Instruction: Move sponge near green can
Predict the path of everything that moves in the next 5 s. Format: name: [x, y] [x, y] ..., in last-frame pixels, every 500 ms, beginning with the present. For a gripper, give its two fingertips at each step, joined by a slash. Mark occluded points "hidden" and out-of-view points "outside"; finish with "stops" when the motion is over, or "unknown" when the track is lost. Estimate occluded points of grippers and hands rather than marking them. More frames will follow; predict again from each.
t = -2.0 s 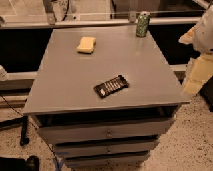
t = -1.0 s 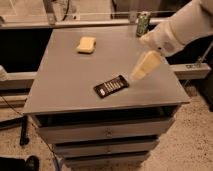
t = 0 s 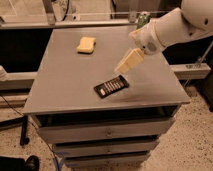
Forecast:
yellow sponge: [87, 45] [87, 45] [87, 45] [87, 45] [87, 45] [87, 45] [85, 46] [86, 46] [95, 44] [107, 42] [115, 41]
robot gripper: [117, 72]/[129, 35] [110, 70]/[126, 36] [96, 64]/[117, 36] [87, 60]/[110, 36] [79, 55]/[102, 35] [77, 53]/[97, 36] [79, 50]/[91, 39] [81, 51]/[91, 41] [91, 49]/[100, 39] [103, 46]/[112, 36] [111, 45]/[120, 36]

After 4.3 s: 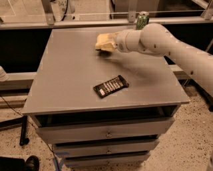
yellow sponge: [104, 42] [113, 41] [121, 39] [132, 36] [145, 34] [152, 34] [153, 36] [149, 37] [147, 37] [146, 37] [145, 37]
robot gripper: [100, 46]/[109, 36] [108, 46]/[117, 36] [116, 44]/[126, 34] [127, 40]/[137, 31] [139, 38]/[149, 29] [146, 39]/[156, 30] [147, 40]/[157, 32] [143, 41]/[154, 33] [141, 41]/[152, 33] [138, 42]/[153, 32] [134, 45]/[160, 30]

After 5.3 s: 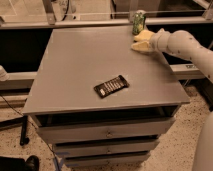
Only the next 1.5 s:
robot gripper: [132, 47]/[161, 30] [139, 45]/[169, 26] [154, 41]/[185, 23] [168, 38]/[198, 21]

